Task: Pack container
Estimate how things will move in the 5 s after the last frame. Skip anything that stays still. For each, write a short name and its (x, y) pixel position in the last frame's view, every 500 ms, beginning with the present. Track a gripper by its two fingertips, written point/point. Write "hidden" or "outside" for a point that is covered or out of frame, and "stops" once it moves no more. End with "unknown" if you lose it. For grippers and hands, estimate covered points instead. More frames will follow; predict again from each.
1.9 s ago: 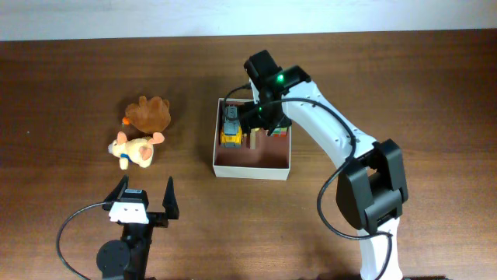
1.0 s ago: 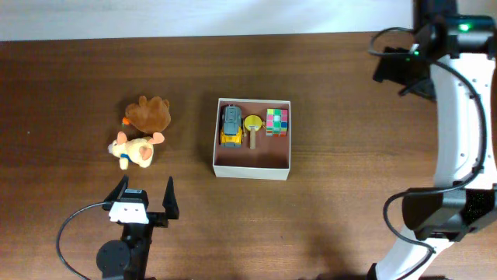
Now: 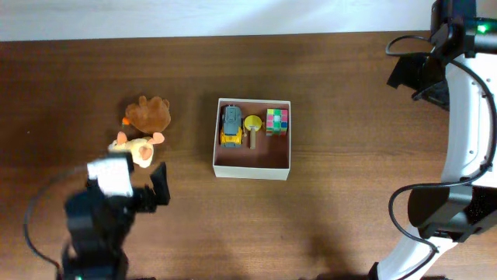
yellow plush duck: (136, 149) (136, 149) (136, 147) (135, 145) (135, 144) (135, 143) (135, 142) (134, 142) (135, 143) (137, 144) (144, 134)
robot's left gripper: (120, 166)/(162, 164) (144, 172)/(178, 166) (139, 158)/(173, 152) (134, 154)/(154, 151) (136, 154)/(156, 151) (138, 148)/(159, 145) (148, 147)/(148, 147) (141, 151)/(160, 149) (132, 138)/(153, 136) (145, 138)/(145, 138) (155, 128)/(155, 128)

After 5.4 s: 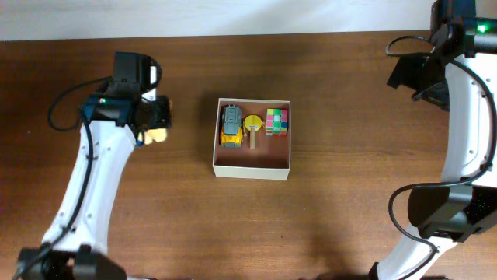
yellow plush duck: (149, 127) (218, 131) (240, 139) (251, 147) (261, 155) stops
brown plush animal: (148, 112) (148, 112) (148, 112) (148, 112) (148, 112) (148, 112) (148, 112) (151, 112) (151, 112) (188, 116) (225, 129)
robot's left gripper: (152, 116)/(152, 116) (228, 122)/(228, 122) (262, 125)/(262, 125) (272, 126)/(272, 126) (269, 133)/(289, 136) (243, 110)/(268, 111) (128, 85)/(168, 82) (141, 108)/(169, 109) (153, 109)/(158, 109) (161, 93)/(167, 93) (242, 126)/(247, 129)

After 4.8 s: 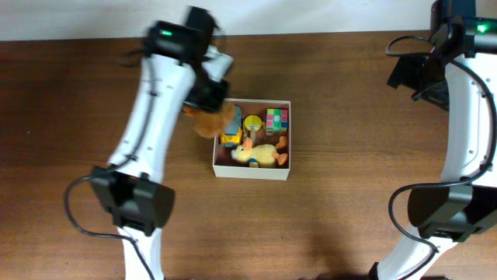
yellow plush duck: (261, 155) (261, 155) (261, 156) (252, 157) stops
brown plush animal: (210, 119) (248, 143) (242, 149) (236, 148) (237, 141) (238, 138) (238, 142) (237, 144) (235, 147) (231, 148) (226, 147)
robot's left gripper: (207, 107)/(213, 109) (249, 133)/(254, 136) (243, 140)/(248, 143) (235, 139)/(241, 141) (234, 130)/(247, 133) (225, 125)/(248, 130) (233, 127)/(239, 128) (246, 126)/(246, 126) (237, 141)/(237, 141) (227, 146)/(227, 146) (214, 145)/(214, 145)

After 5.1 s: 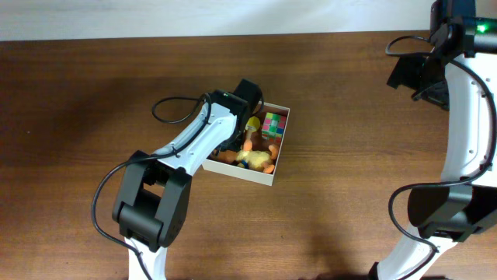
brown plush animal: (225, 147) (226, 147) (228, 146) (231, 144) (230, 139) (230, 139) (230, 139) (231, 140) (233, 142) (234, 144) (236, 145)
robot's left gripper: (214, 144)/(214, 144) (216, 142)/(216, 142) (219, 138)/(219, 138) (234, 134)/(234, 134) (261, 152)/(263, 153) (278, 153)/(278, 153) (273, 148)/(273, 148) (280, 143)/(280, 143) (285, 137)/(285, 137) (277, 137)/(277, 137) (289, 139)/(289, 139)

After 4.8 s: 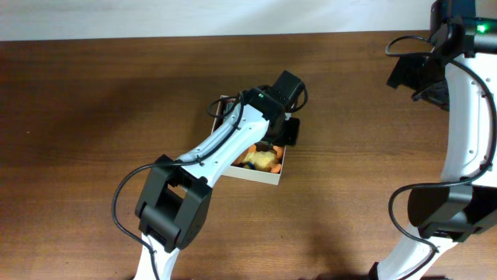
robot's left gripper: (285, 139)/(285, 139) (293, 136)/(293, 136) (261, 115)/(261, 115) (234, 107)/(234, 107) (223, 109)/(223, 109) (221, 113)/(221, 113) (202, 94)/(229, 95) (171, 94)/(215, 97) (90, 122)/(144, 111) (65, 145)/(113, 129) (113, 167)/(154, 163)

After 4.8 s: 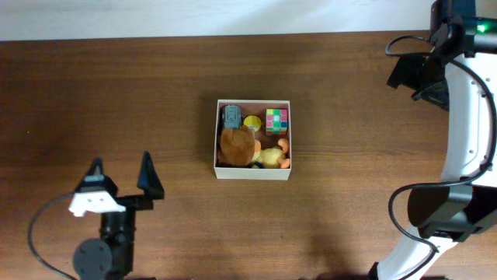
robot's left gripper: (101, 159)/(144, 153) (121, 173)/(161, 171) (128, 179)/(166, 176) stops
robot's right gripper: (396, 86)/(437, 104) (396, 86)/(437, 104) (396, 86)/(438, 104) (396, 86)/(437, 104) (396, 86)/(438, 103) (386, 39)/(433, 57) (380, 119)/(420, 130) (360, 161)/(395, 167) (351, 168)/(385, 173) (346, 171)/(381, 172) (345, 171)/(382, 172)

